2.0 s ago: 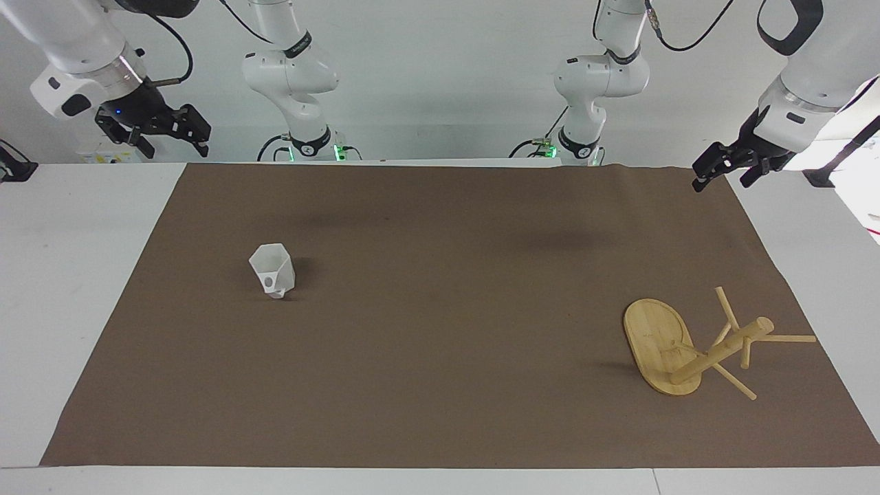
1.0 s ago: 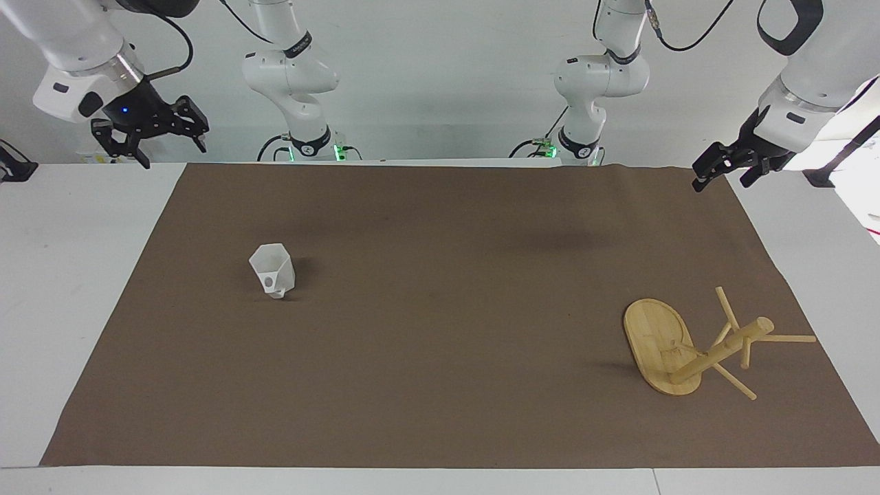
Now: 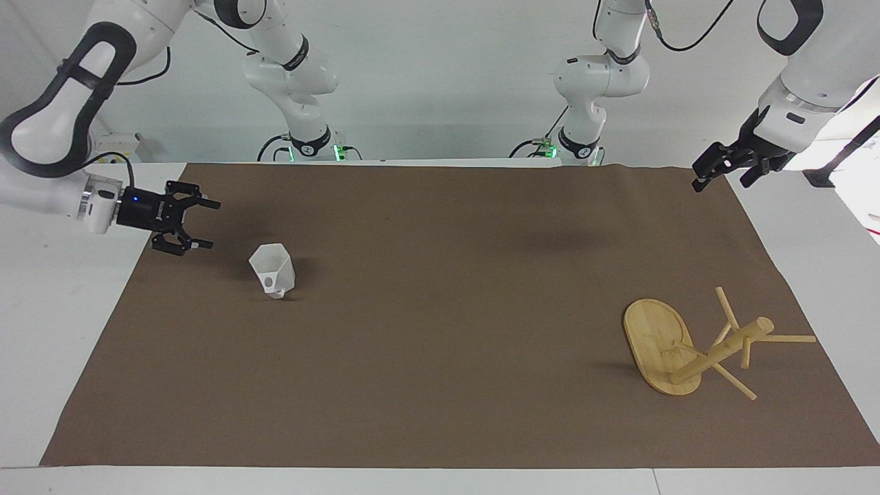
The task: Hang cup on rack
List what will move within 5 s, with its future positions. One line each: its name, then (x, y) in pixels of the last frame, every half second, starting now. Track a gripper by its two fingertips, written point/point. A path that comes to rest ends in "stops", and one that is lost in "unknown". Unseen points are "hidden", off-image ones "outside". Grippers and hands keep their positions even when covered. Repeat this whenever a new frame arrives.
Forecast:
white faceted cup: (272, 271) (272, 271) (272, 271) (272, 271) (273, 271) (275, 271) (281, 271) (302, 274) (367, 290) (434, 296) (502, 270)
robot's left gripper: (700, 187)/(745, 182) (700, 187)/(745, 182) (700, 187)/(745, 182) (700, 187)/(745, 182) (700, 187)/(745, 182) (700, 187)/(745, 182) (700, 187)/(745, 182) (693, 174)/(737, 169) (707, 182)/(753, 178) (673, 195)/(716, 186) (540, 215)/(579, 201)
robot's right gripper: (213, 244)/(220, 207) (237, 276)/(242, 243) (250, 285)/(253, 253) (260, 288)/(263, 257) (273, 291)/(275, 261) (283, 293)/(284, 263) (295, 288)/(294, 260) (315, 294)/(314, 269) (381, 310)/(381, 280) (444, 319)/(448, 288) (510, 293)/(516, 264)

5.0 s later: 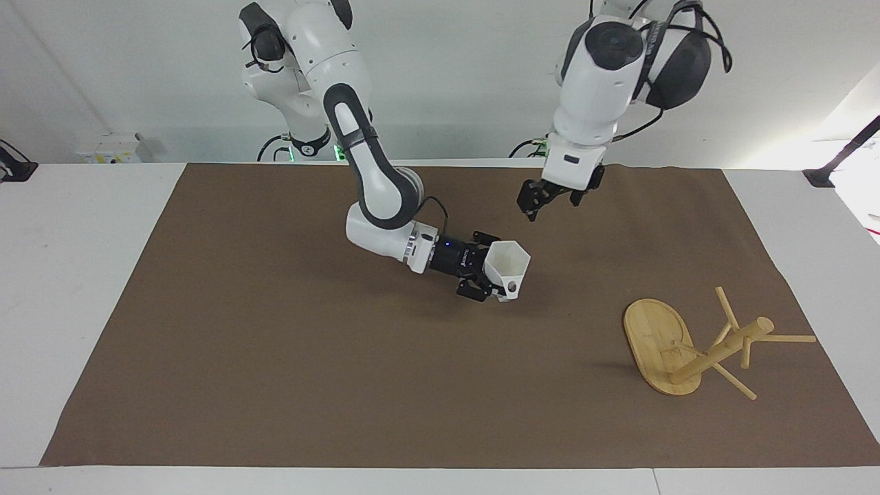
white faceted cup: (506, 268) (503, 271) (501, 274) (500, 275) (499, 275) (496, 283) (567, 285) (595, 283) (609, 314) (637, 323) (650, 335)
robot's left gripper: (533, 218)/(572, 204) (513, 251)/(552, 234) (504, 266)/(539, 250) (511, 266)/(525, 259) (517, 264)/(518, 263) (514, 270)/(516, 269) (587, 268)/(588, 267) (609, 265)/(610, 264) (620, 297)/(620, 297) (643, 303)/(643, 303) (657, 315)/(657, 314)
robot's right gripper: (512, 291)/(518, 263) (507, 295)/(513, 267) (506, 295)/(513, 268) (506, 295)/(512, 268) (505, 297)/(511, 269) (482, 307)/(493, 272) (365, 318)/(378, 281) (245, 273)/(263, 234) (167, 217)/(206, 188) (162, 185)/(207, 178) (156, 179)/(200, 180)

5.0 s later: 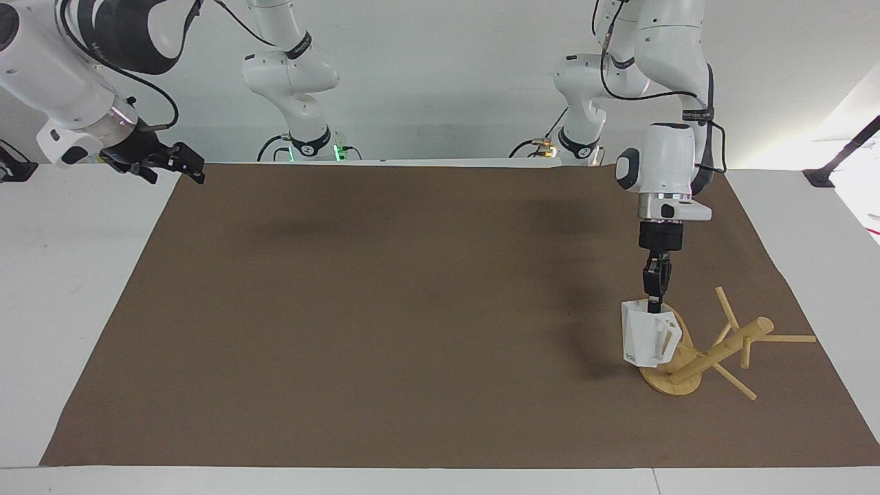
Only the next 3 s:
white faceted cup: (649, 334) (662, 346) (673, 352) stops
robot's left gripper: (656, 313)/(657, 313) (667, 324)/(667, 324) (682, 327)/(684, 323) (673, 303)/(681, 284) (678, 232)/(701, 211) (684, 203)/(723, 191) (683, 194)/(729, 193)
robot's right gripper: (157, 180)/(201, 180) (140, 172)/(186, 174) stops

